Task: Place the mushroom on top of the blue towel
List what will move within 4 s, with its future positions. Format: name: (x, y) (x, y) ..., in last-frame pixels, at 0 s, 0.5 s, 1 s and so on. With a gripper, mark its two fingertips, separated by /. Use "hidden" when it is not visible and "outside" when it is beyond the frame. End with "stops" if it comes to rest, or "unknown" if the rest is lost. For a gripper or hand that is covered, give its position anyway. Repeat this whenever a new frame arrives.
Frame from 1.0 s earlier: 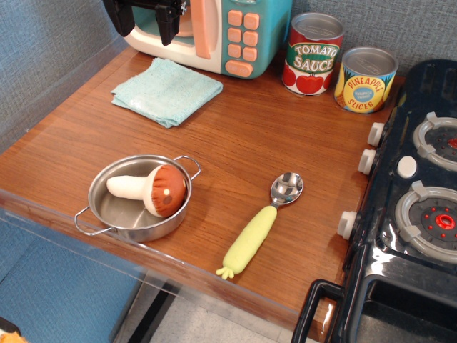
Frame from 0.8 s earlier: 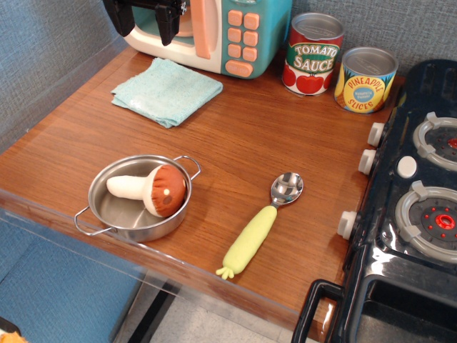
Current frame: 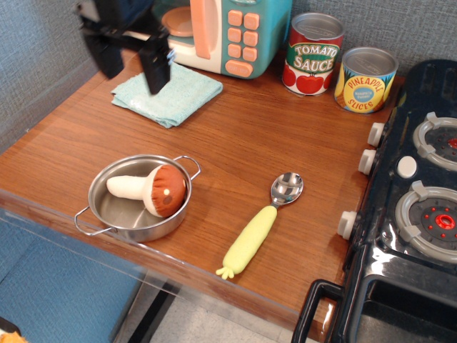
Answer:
plush mushroom: (151, 190) (151, 190) (151, 190) (153, 176) (166, 144) (186, 82) (186, 52) (173, 60) (179, 81)
silver metal pot: (139, 198) (139, 198) (139, 198) (142, 189) (149, 181) stops
black robot gripper: (112, 76)/(155, 93) (97, 146)/(136, 171) (116, 184)/(154, 214) (128, 183)/(162, 205) (146, 154)/(168, 168) (170, 91)/(191, 98) (174, 62)/(193, 68) (150, 58)/(177, 65) (139, 57)/(179, 69)

